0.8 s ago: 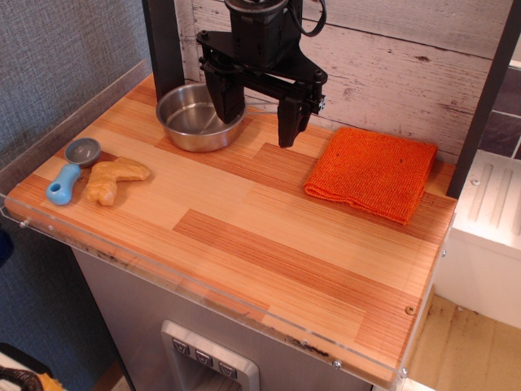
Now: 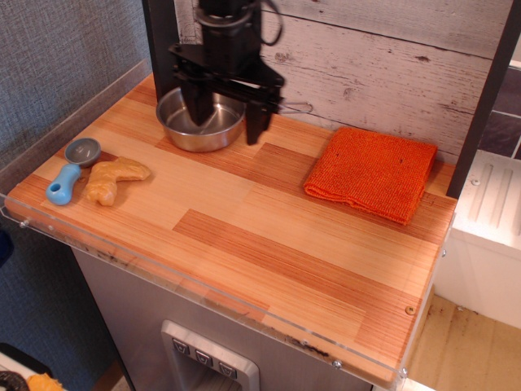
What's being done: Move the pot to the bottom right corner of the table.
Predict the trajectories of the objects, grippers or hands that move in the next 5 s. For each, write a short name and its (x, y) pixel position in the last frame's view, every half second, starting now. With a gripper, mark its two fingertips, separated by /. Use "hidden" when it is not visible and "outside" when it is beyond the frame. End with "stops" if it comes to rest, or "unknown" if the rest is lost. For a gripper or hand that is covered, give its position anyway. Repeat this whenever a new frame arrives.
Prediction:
small steel pot with wire handle: (202, 119) (202, 119) (202, 119) (203, 120) (203, 121) (195, 104) (202, 128) (215, 164) (236, 202) (261, 233) (268, 243)
black robot gripper: (200, 124)/(252, 143) (191, 113)/(241, 129) (209, 129)/(255, 143) (223, 131)/(253, 147) (231, 128)/(245, 136) (228, 111)/(237, 115) (238, 137)/(247, 141) (252, 176)/(261, 181) (275, 218)/(284, 223) (296, 255)/(308, 263) (291, 260)/(317, 280)

